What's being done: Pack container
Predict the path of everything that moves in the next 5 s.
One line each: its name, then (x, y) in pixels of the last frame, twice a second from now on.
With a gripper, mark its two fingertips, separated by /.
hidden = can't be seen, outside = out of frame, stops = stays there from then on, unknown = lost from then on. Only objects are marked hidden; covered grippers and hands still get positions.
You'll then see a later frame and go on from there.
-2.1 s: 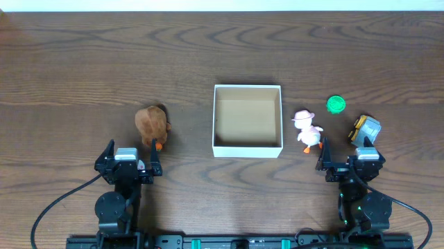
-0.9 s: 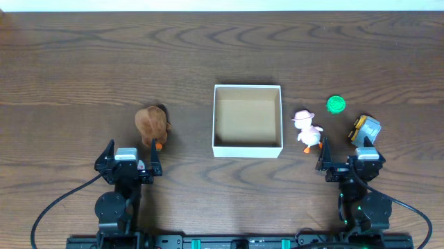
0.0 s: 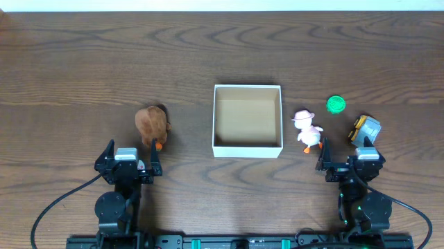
yellow and grey toy truck: (365, 131) (365, 131) (365, 131) (364, 132) (364, 133) (363, 134) (362, 135) (361, 136) (327, 119) (261, 88) (255, 112)
robot's left gripper: (114, 140)/(152, 141) (114, 140)/(152, 141) (116, 142)/(152, 140) (115, 126)/(152, 121) (118, 129)/(155, 124) stops
robot's right gripper: (325, 139)/(363, 138) (324, 139)/(362, 138) (320, 141)/(353, 143) (343, 126)/(379, 136) (361, 117)/(395, 133) (351, 122)/(382, 137) (353, 128)/(374, 139) (357, 131)/(370, 138) (339, 116)/(353, 120) (254, 101)/(269, 100) (245, 107)/(268, 108)

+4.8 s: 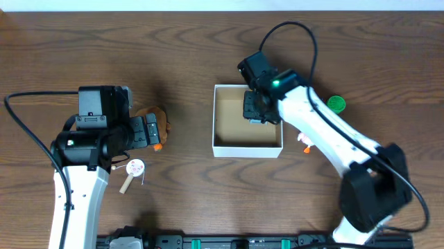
yellow and grey toy truck: (258, 111) (251, 113) (248, 113) (248, 113) (248, 113) (248, 113) (245, 115) (241, 119) (237, 122) stops
toy duck with pink hat: (308, 131) (308, 131) (308, 131) (309, 130) (310, 125) (285, 104) (267, 97) (264, 105) (261, 113) stops
robot's right gripper: (251, 111)/(266, 113) (253, 97)/(280, 97) (309, 111)/(344, 112) (298, 135)/(329, 133) (313, 137)/(313, 137) (298, 88)/(298, 88) (262, 110)/(266, 111) (256, 105)/(278, 106) (343, 85)/(373, 100) (336, 104)/(365, 117) (326, 106)/(352, 117)

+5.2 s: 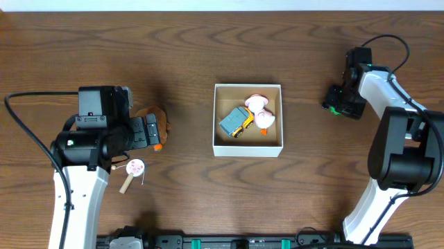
round green plastic toy: (336, 107) hidden hidden (332, 101) (332, 101) (331, 102) (333, 103) (331, 107) hidden (271, 106) (271, 106)
robot's left gripper: (119, 132)/(156, 127) (119, 132)/(156, 127) (119, 132)/(156, 127) (119, 132)/(156, 127) (119, 132)/(156, 127) (119, 132)/(156, 127) (119, 132)/(156, 127) (119, 132)/(156, 127) (119, 132)/(156, 127) (120, 132)/(156, 127) (112, 126)/(150, 119)
robot's right gripper: (328, 107)/(346, 114) (329, 110)/(342, 115) (335, 104)/(337, 105) (328, 93)/(349, 99) (326, 96)/(348, 102) (325, 99)/(345, 105) (328, 100)/(342, 104) (320, 100)/(336, 102) (266, 89)/(282, 83) (258, 100)/(281, 91) (293, 77)/(331, 77)

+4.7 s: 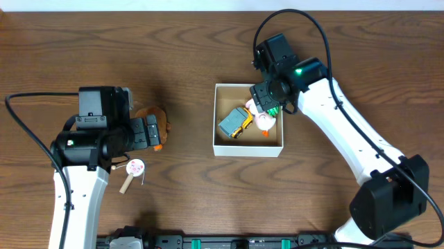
brown plush animal: (153, 127) (153, 127) (151, 128) (149, 127) (197, 91) (233, 94) (249, 100) (252, 101) stops
robot's left gripper: (120, 133)/(156, 128) (113, 120)/(149, 112) (129, 129)/(160, 121) (147, 129)/(149, 128) (176, 89)/(179, 90) (229, 94)/(230, 96) (225, 84)/(243, 112) (221, 69)/(247, 98) (241, 90)/(251, 100) (250, 98)/(255, 103) (247, 99)/(252, 103)
robot's right gripper: (259, 99)/(283, 90) (329, 79)/(365, 88) (339, 82)/(374, 94) stops

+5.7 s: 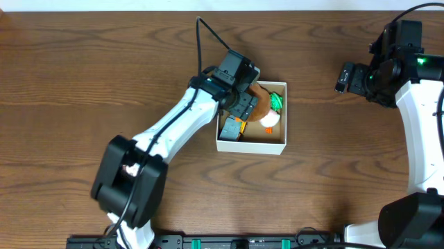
yellow and grey toy truck: (233, 127) (232, 128) (231, 128) (228, 125) (226, 122) stops
toy duck with pink hat: (266, 113) (265, 113) (265, 112) (259, 108) (254, 103) stops
round green plastic toy: (275, 102) (274, 104) (274, 105) (268, 99) (263, 94) stops
brown plush animal: (254, 102) (251, 102) (249, 103) hidden hidden (228, 95) hidden hidden hidden (229, 95) (228, 95)
white open cardboard box: (253, 117) (253, 117) (252, 117) (249, 112) (245, 107) stops
robot's left gripper: (228, 92)/(250, 107) (217, 77)/(246, 98) (231, 95)/(256, 115) (233, 96)/(236, 98) (222, 93)/(234, 100) (213, 72)/(239, 87) (234, 90)/(235, 90) (231, 97)/(231, 98) (224, 97)/(232, 102) (200, 75)/(232, 92) (100, 112)/(139, 103)

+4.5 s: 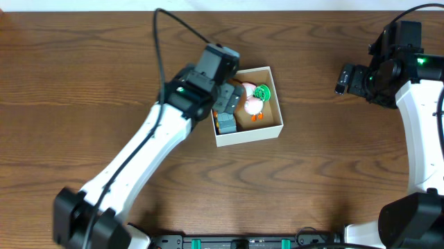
small rattle drum with wooden handle: hidden (132, 173) (132, 173) (132, 173) (132, 173) (137, 171) (139, 169) (141, 167) (141, 164) (139, 160) hidden
robot's left gripper: (200, 75)/(232, 92) (100, 112)/(139, 103) (114, 162)/(146, 148) (123, 175)/(156, 169) (123, 185)/(156, 179) (133, 183)/(156, 179) (136, 179)/(153, 176) (139, 174)/(149, 172) (141, 170)/(144, 169) (148, 139)/(150, 139) (213, 111)/(215, 112)

